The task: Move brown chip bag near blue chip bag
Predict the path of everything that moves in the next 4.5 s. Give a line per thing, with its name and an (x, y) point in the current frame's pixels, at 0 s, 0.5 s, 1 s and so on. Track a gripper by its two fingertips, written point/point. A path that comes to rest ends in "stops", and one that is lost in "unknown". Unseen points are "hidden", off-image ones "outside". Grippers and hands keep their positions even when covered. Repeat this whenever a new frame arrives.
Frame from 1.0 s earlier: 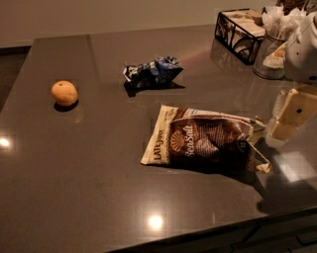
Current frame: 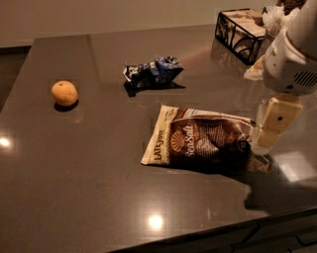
brown chip bag: (204, 140) (204, 140) (204, 140) (195, 132) (191, 122) (194, 100) (198, 87) (194, 86) (190, 88) (188, 92)
robot gripper: (258, 151)/(247, 76) (246, 171)/(233, 102) (228, 173)/(219, 118) (213, 150)/(211, 124) (204, 123)/(205, 114) (205, 100)/(206, 92) (209, 89)/(209, 81) (204, 88)/(205, 80) (201, 89)/(201, 81) (196, 94)/(200, 77)

